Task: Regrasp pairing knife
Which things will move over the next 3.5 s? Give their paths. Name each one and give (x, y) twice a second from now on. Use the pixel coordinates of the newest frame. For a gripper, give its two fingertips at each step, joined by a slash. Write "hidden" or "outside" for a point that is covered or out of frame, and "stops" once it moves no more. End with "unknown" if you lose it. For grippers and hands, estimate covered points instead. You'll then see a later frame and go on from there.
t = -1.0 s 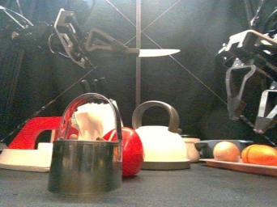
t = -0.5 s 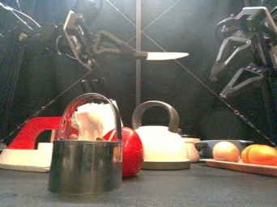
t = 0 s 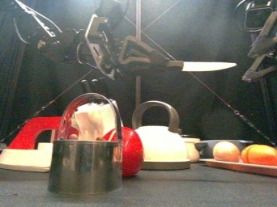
white-bladed paring knife: (190, 66) (212, 80) (213, 90) (215, 96) (217, 98) (220, 98) (224, 97) (229, 95)
white kettle with gray handle: (159, 140) (159, 140) (159, 140) (159, 140) (159, 140) (160, 140) (163, 140) (166, 140)
left gripper: (169, 62)/(167, 68) (192, 76)/(189, 82) (194, 84)/(191, 90) (197, 89)/(193, 95) (199, 92)/(195, 98) (202, 93)/(198, 99) (206, 92)/(202, 98) (210, 91)/(205, 97)
right gripper: (250, 55)/(244, 80) (262, 90)/(260, 94) (254, 97)/(251, 97) (250, 103)/(246, 100) (250, 107)/(246, 104) (253, 109)/(249, 105) (259, 109)/(255, 104) (265, 108)/(261, 103)

